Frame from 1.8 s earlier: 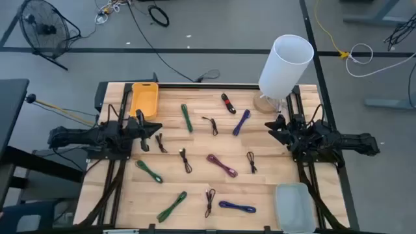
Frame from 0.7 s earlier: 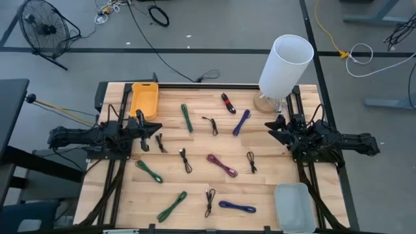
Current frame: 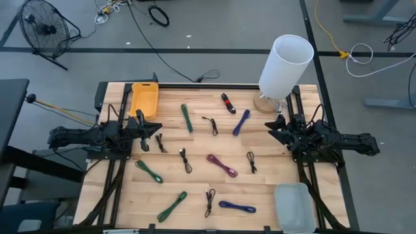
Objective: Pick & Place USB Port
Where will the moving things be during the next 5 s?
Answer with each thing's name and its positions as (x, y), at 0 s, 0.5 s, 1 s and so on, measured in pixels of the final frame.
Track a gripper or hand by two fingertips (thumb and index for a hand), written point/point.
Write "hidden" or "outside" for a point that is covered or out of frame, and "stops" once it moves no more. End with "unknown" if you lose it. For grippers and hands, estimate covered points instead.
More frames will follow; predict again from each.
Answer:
robot's left gripper: (162, 125)/(162, 126) (156, 116)/(155, 116) (151, 108)/(151, 108) (153, 108)/(153, 109) (154, 111)/(154, 111) (155, 113)/(155, 113) (156, 114)/(156, 115) (156, 117)/(156, 117) stops
robot's right gripper: (267, 131)/(264, 124) (267, 129)/(264, 123) (276, 115)/(273, 110) (268, 100)/(265, 91) (222, 132)/(223, 125) (221, 133)/(228, 130) (231, 126)/(237, 125) (235, 125)/(244, 126) (234, 126)/(242, 128) stops

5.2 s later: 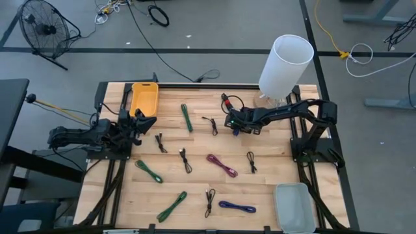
blue coiled cable: (241, 122) (239, 123) (251, 137) (268, 177) (289, 201) hidden hidden hidden hidden hidden (298, 216)
robot's right gripper: (235, 129)/(241, 131) (237, 131)/(237, 131) (251, 139)/(251, 139) (270, 189)/(270, 189) (301, 210)/(301, 210) (313, 216)/(313, 216) (305, 218)/(305, 218) (303, 218)/(304, 217) (299, 219)/(307, 215) (294, 209)/(303, 205) (273, 197)/(279, 193)

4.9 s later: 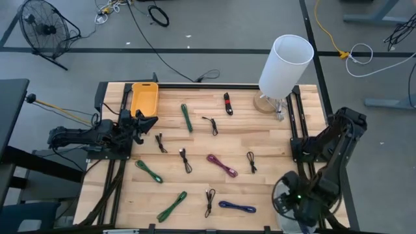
thin black USB cable: (252, 162) (252, 162) (252, 162) (252, 162) (252, 162) (248, 157) (229, 132) (216, 124) (212, 124) (214, 122) (216, 120)
robot's left gripper: (158, 118)/(158, 119) (158, 118)/(158, 119) (159, 119)/(159, 119) (159, 119)/(159, 119) (159, 119)/(159, 120) (159, 119)/(159, 120) (157, 123)/(157, 124) (170, 119)/(170, 120) (209, 125)/(208, 127) (215, 118)/(214, 126) (212, 113)/(212, 121)
robot's right gripper: (280, 200)/(287, 196) (254, 178)/(260, 173) (251, 163)/(258, 160) (248, 166)/(254, 164) (247, 164)/(253, 162) (251, 164)/(252, 164) (225, 136)/(225, 136) (211, 131)/(211, 131) (210, 129)/(210, 129) (213, 129)/(213, 129) (215, 126)/(215, 126)

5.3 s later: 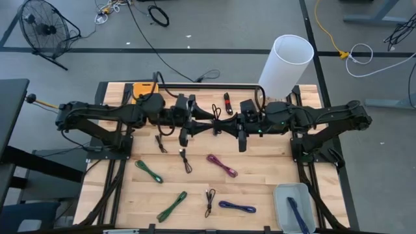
thin black USB cable: (216, 120) (213, 122) (198, 116) hidden hidden (142, 95) (145, 94) (146, 95) (149, 97) stops
robot's left gripper: (216, 117)/(215, 125) (216, 119)/(216, 121) (206, 110)/(206, 110) (158, 89)/(158, 89) (143, 91)/(143, 91) (143, 95)/(143, 95) (146, 93)/(146, 93) (146, 94)/(146, 94) (143, 93)/(149, 96) (156, 100)/(163, 102) (172, 111)/(178, 112)

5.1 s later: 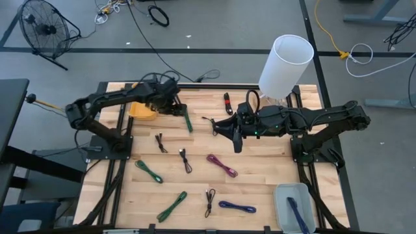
green coiled cable: (187, 118) (187, 118) (187, 118) (186, 117) (185, 106) (186, 104) (203, 123) (209, 126) (212, 125) (213, 128) (214, 130)
robot's left gripper: (173, 115)/(180, 116) (181, 119)/(188, 119) (184, 123)/(190, 123) (187, 123)/(187, 123) (191, 108)/(192, 108) (187, 110)/(187, 110) (207, 133)/(206, 133) (215, 137)/(215, 137) (215, 128)/(215, 129) (214, 131)/(214, 131) (218, 137)/(218, 138)

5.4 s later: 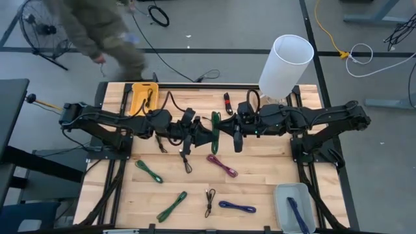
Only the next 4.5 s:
green coiled cable: (215, 133) (241, 153) (282, 195) (299, 216) (292, 217) (288, 217) stops
hand on the left: (105, 60)/(101, 64) outside outside outside (348, 53)/(350, 56) (331, 67)/(334, 70) outside outside (240, 34)/(236, 35) outside
hand on the right: (131, 10)/(133, 12) (190, 21)/(195, 22) outside (381, 74)/(389, 76) outside outside outside outside outside outside
robot's left gripper: (218, 136)/(217, 139) (211, 129)/(208, 136) (211, 130)/(209, 136) (211, 130)/(209, 136) (211, 130)/(209, 136) (211, 130)/(209, 136) (211, 130)/(209, 136) (211, 130)/(209, 136) (211, 130)/(209, 136) (210, 136)/(206, 142)
robot's right gripper: (214, 125)/(214, 125) (235, 144)/(235, 144) (279, 185)/(279, 185) (295, 214)/(295, 214) (290, 211)/(292, 210) (284, 206)/(291, 203) (261, 179)/(265, 177) (241, 131)/(245, 130) (224, 110)/(228, 110) (220, 107)/(226, 107)

